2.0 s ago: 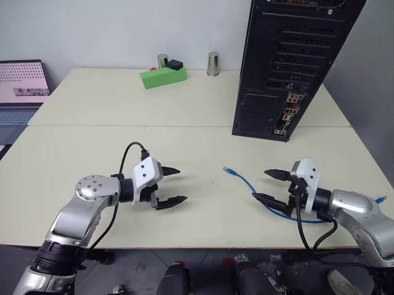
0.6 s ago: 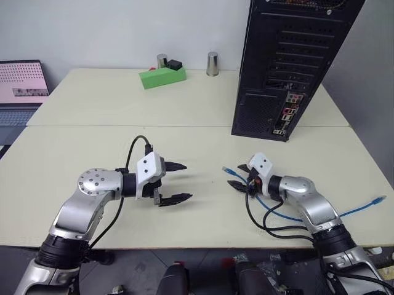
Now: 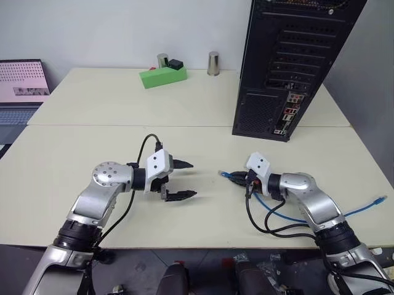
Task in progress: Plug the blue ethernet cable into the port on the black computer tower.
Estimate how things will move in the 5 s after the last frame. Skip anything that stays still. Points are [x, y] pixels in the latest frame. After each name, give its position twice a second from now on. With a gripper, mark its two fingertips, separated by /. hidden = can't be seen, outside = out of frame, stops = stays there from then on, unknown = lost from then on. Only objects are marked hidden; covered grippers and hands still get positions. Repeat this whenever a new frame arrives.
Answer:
blue ethernet cable: [299, 218] [288, 219] [286, 220] [285, 220] [286, 223] [286, 223] [286, 219] [285, 219] [285, 219] [302, 215] [312, 208]
left gripper: [193, 166]/[197, 193] [206, 167]/[207, 194] [207, 175]/[206, 189] [208, 180]/[207, 186] [210, 180]/[209, 187] [215, 176]/[212, 183] [215, 170]/[212, 178] [215, 169]/[211, 177] [214, 164]/[213, 179] [218, 139]/[226, 160] [227, 121]/[241, 143]
right gripper: [229, 174]/[228, 177] [217, 179]/[216, 184] [214, 181]/[214, 186] [218, 179]/[217, 188] [228, 174]/[223, 192] [223, 173]/[215, 188] [221, 173]/[212, 183] [218, 174]/[216, 178] [217, 174]/[217, 177] [256, 149]/[254, 152] [284, 129]/[282, 132]

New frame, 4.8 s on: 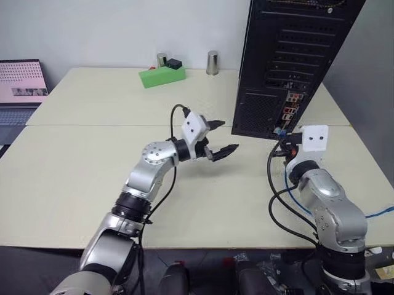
blue ethernet cable: [311, 211] [313, 203] [315, 196] [315, 196] [313, 195] stops
left gripper: [225, 122]/[239, 145] [229, 120]/[245, 140] stops
right gripper: [283, 133]/[280, 136] [286, 123]/[284, 127] [289, 116]/[287, 119] [291, 115]/[289, 118] [289, 115]/[286, 118] stops

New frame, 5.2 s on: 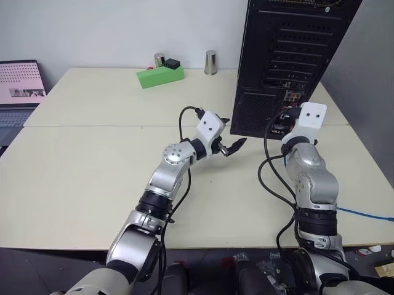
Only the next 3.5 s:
right gripper: [287, 114]/[284, 117] [286, 114]/[284, 117] [286, 113]/[284, 116] [287, 112]/[281, 116] [290, 111]/[278, 115] [290, 110]/[276, 114] [287, 114]/[272, 118] [284, 120]/[270, 124]

